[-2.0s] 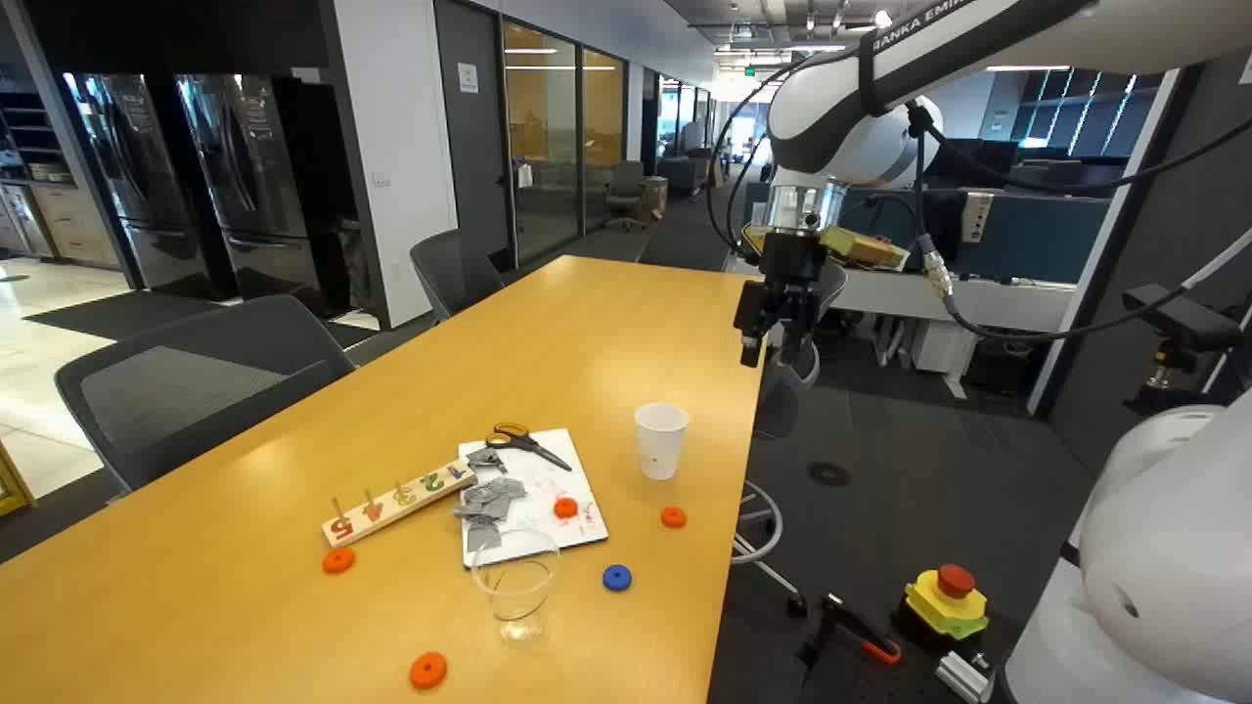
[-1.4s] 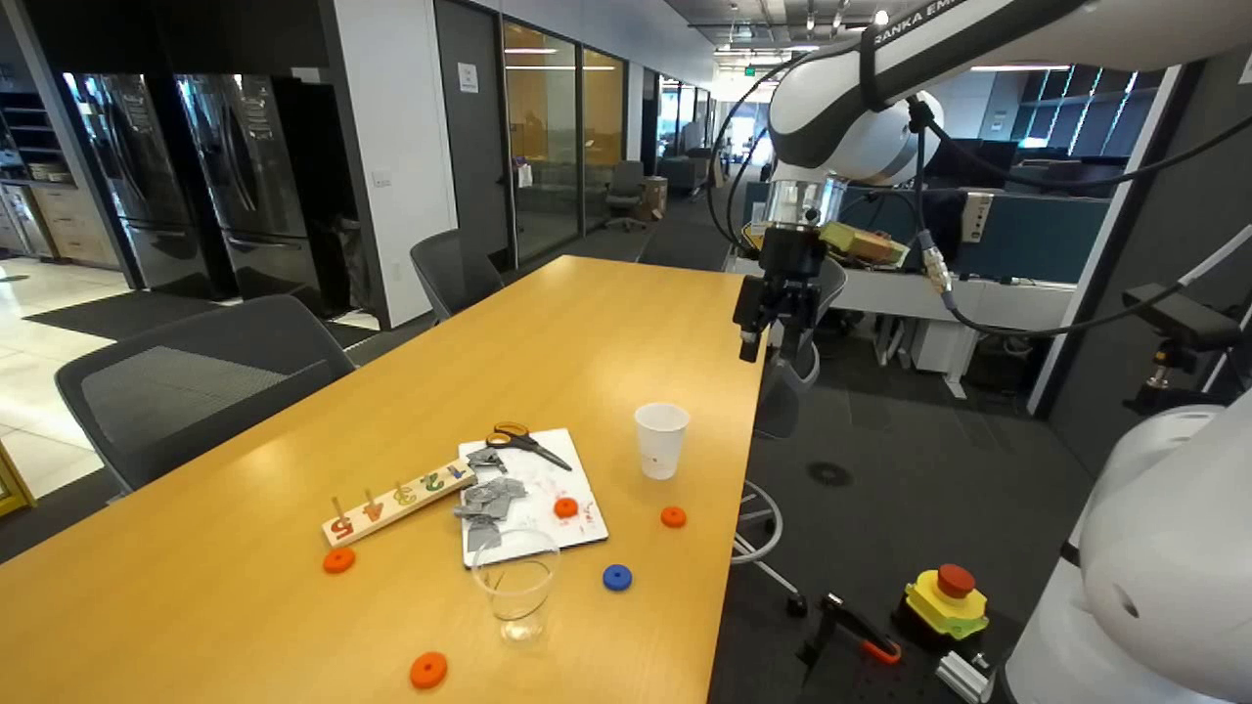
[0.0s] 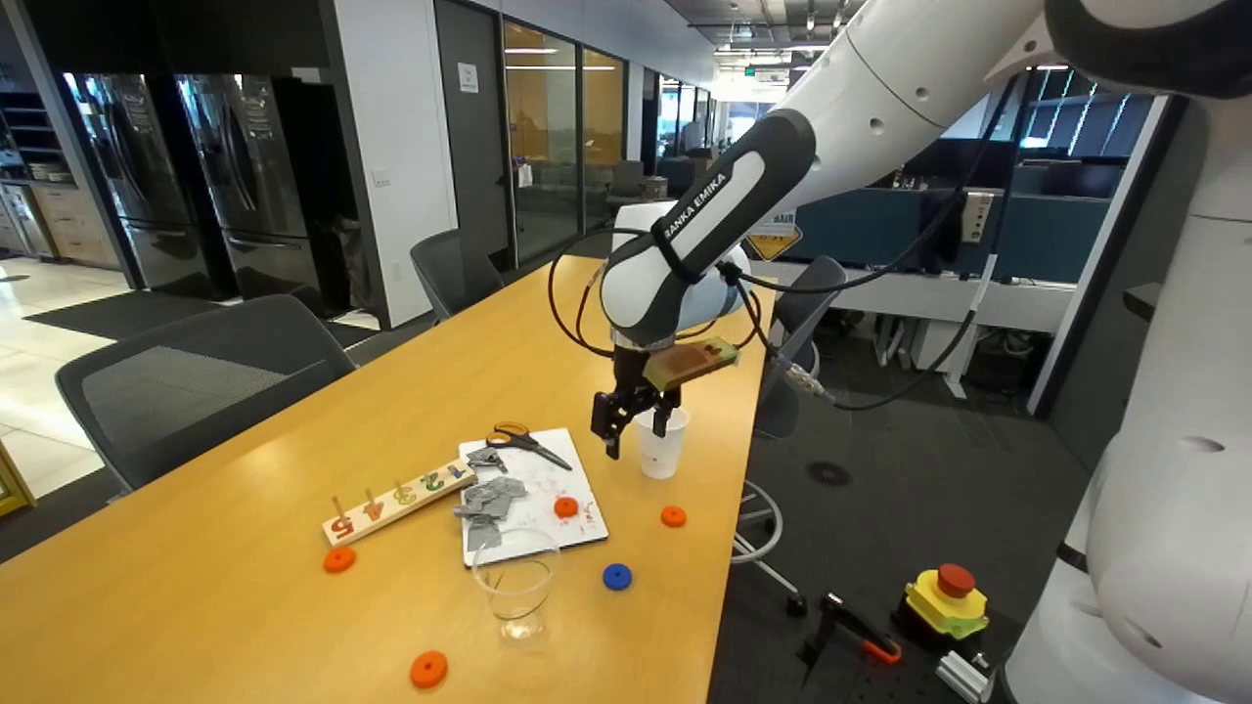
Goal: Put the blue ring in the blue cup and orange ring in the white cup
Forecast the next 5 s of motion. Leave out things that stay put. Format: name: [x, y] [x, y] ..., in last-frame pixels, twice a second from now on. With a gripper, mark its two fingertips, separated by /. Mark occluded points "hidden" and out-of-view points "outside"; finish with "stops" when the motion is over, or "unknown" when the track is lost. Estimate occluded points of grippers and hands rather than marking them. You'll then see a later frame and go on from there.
orange ring: [673, 516] [673, 516] [673, 516] [673, 516] [673, 516] [673, 516] [673, 516] [673, 516] [673, 516] [667, 518] [631, 474]
gripper: [658, 435]/[616, 456] [664, 444]/[620, 465] [680, 459]/[635, 479] [702, 484]/[658, 505] [696, 494]/[652, 517] [695, 499]/[650, 521] [697, 509]/[648, 525] [698, 509]/[649, 522] [689, 512]/[651, 522] [677, 511]/[655, 517] [637, 480]/[616, 487]

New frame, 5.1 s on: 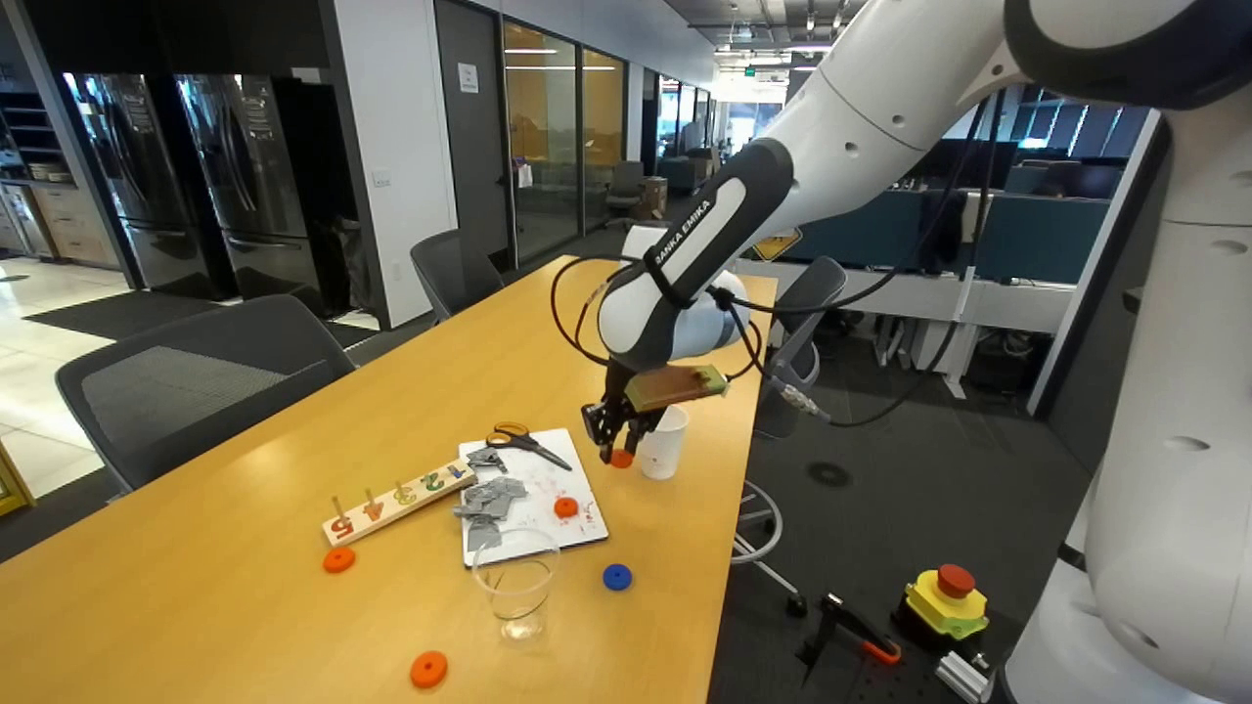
orange ring: [620, 460] [642, 399] [656, 405] hidden hidden hidden hidden hidden hidden hidden hidden
gripper: [629, 456]/[607, 462] [649, 390]/[628, 396] [666, 400]/[645, 406] [671, 403]/[649, 409] [683, 397]/[643, 408] [677, 384]/[630, 399] [628, 396]/[579, 416] [630, 464]/[587, 496] [648, 503]/[609, 540] [640, 516]/[604, 556] [642, 542]/[607, 584]

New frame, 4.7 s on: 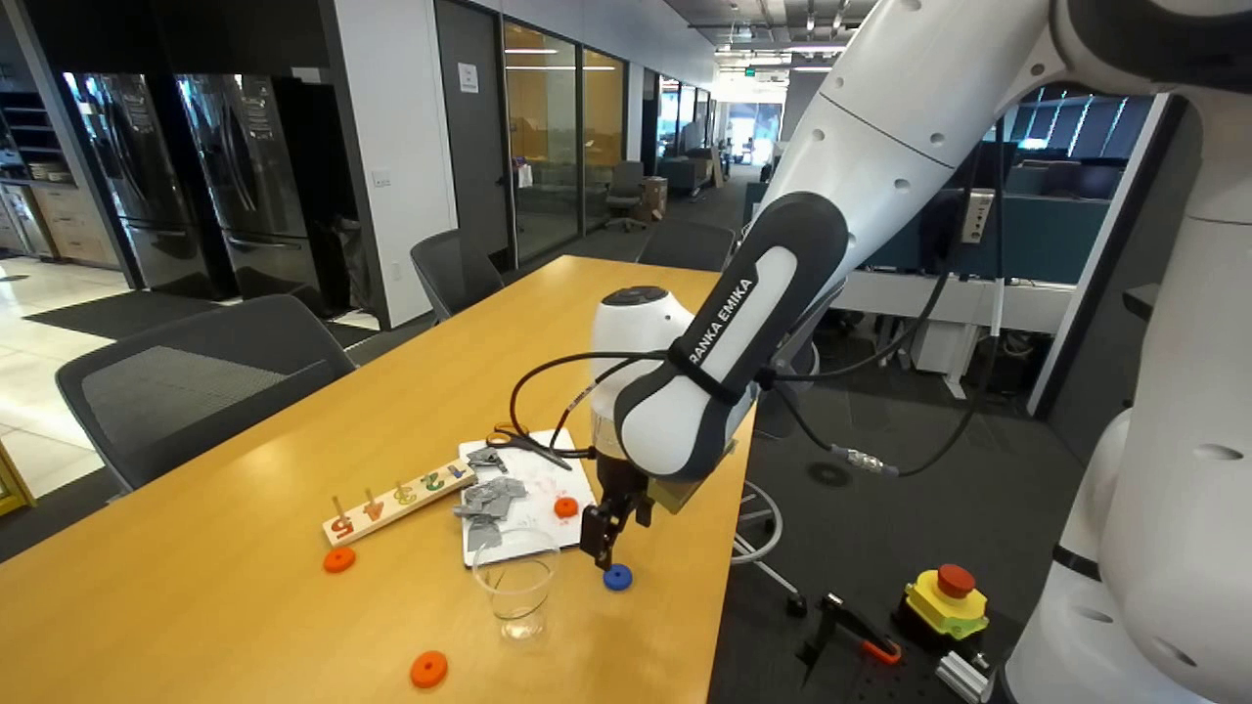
blue ring: [616, 577] [616, 577] [617, 573] [618, 569] [600, 560] [567, 546] [534, 532] [522, 537] [523, 560] [518, 591] [506, 621]
clear plastic cup: [516, 585] [516, 585] [516, 585] [516, 585] [516, 585] [516, 585] [516, 585] [510, 592] [501, 601] stops
gripper: [640, 524]/[605, 565] [641, 550]/[607, 592] [636, 554]/[602, 596] [626, 560]/[608, 582] [611, 532]/[595, 551] [568, 473]/[551, 492] [530, 497]/[512, 519] [522, 535]/[507, 559] [526, 541]/[513, 565] [526, 537]/[509, 573] [521, 516]/[490, 569]

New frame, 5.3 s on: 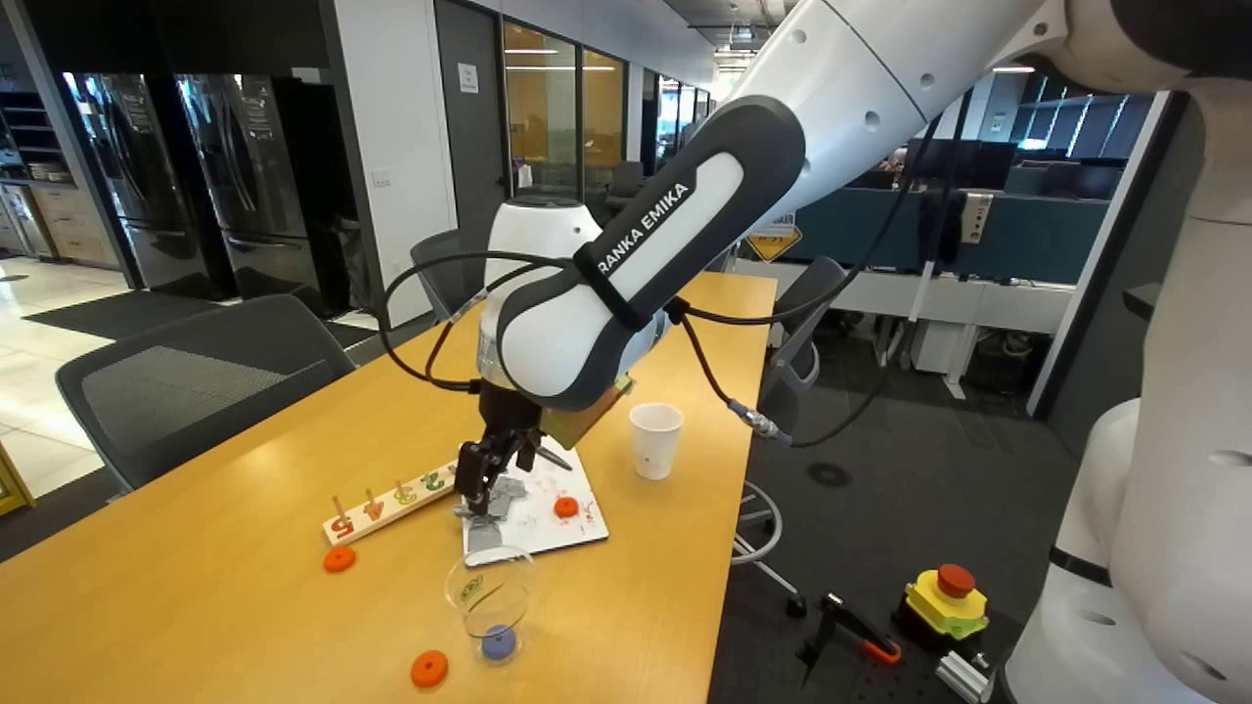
orange ring: [565, 506] [565, 506] [565, 506] [565, 506] [565, 507] [565, 508] [565, 508] [562, 483] [591, 415] [626, 398] [650, 407]
gripper: [521, 470]/[480, 511] [571, 444]/[530, 479] [580, 471]/[540, 505] [583, 483]/[541, 511] [586, 490]/[544, 516] [587, 495]/[545, 521] [577, 506]/[557, 518] [574, 484]/[555, 495] [602, 415]/[582, 423] [638, 397]/[618, 404] [663, 405]/[643, 413]

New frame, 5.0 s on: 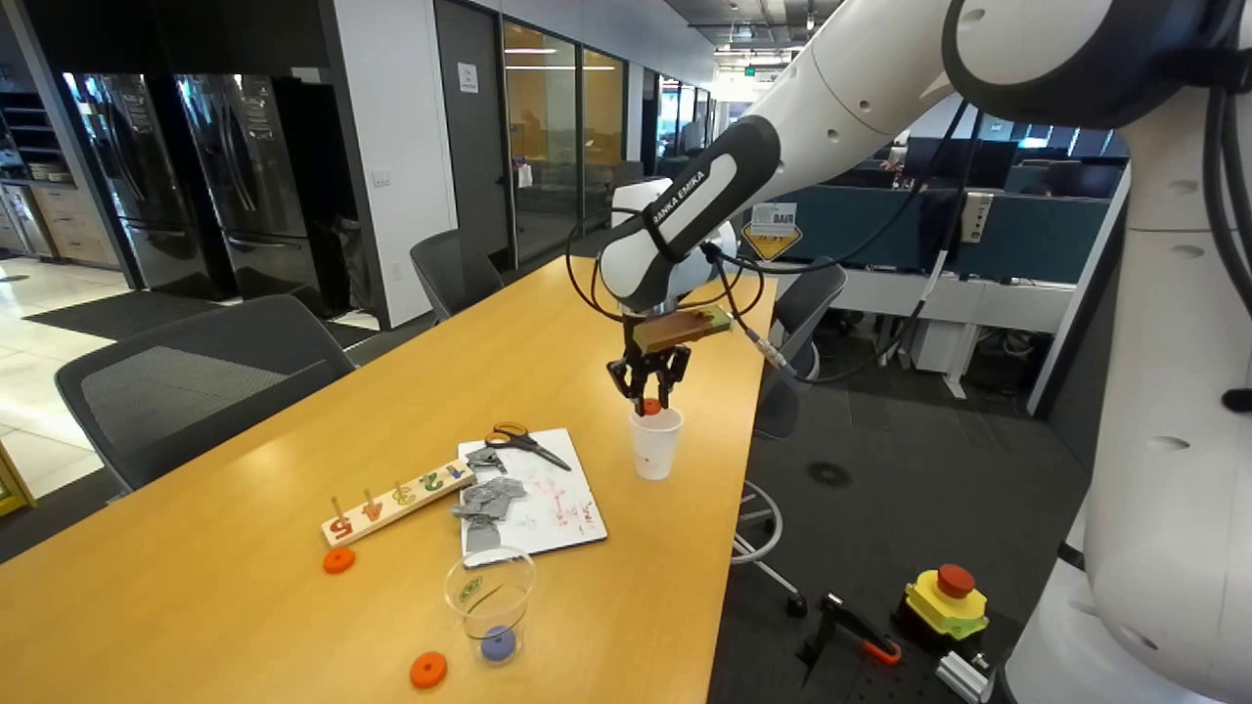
gripper: [663, 405]/[643, 413] [675, 404]/[636, 418] [605, 406]/[564, 424] [526, 430]/[486, 455] [465, 467]/[430, 503] [439, 533]/[414, 586] [439, 598]/[431, 670] [437, 605]/[443, 680] [432, 587]/[438, 658] [420, 593]/[423, 664] [428, 601]/[429, 669]

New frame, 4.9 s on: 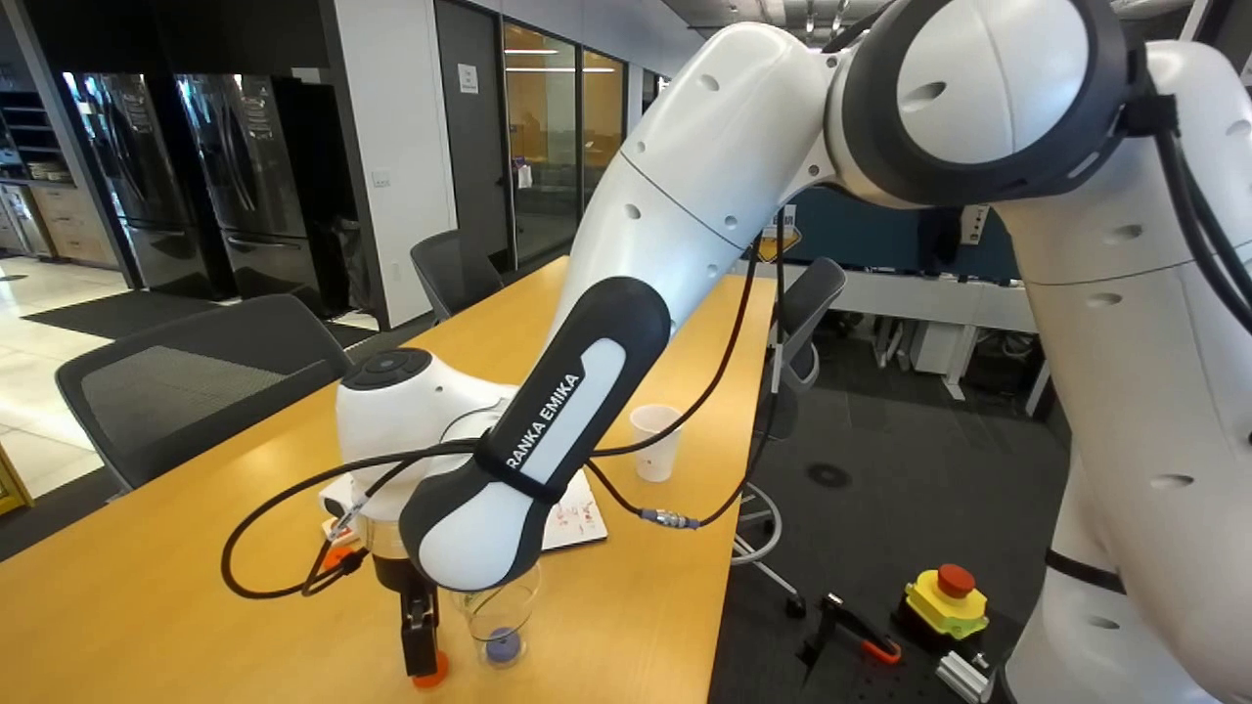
orange ring: [428, 669] [428, 669] [428, 669] [428, 669] [428, 669] [428, 670] [428, 661] [427, 644] [425, 562] [491, 451] [557, 402]
gripper: [425, 599]/[426, 668] [435, 604]/[435, 671] [433, 608]/[433, 676] [432, 615]/[432, 684] [434, 631]/[436, 702] [433, 632]/outside [429, 649]/[430, 695] [430, 650]/[429, 682] [418, 555]/[412, 582] [491, 437]/[480, 457] [568, 390]/[554, 405]

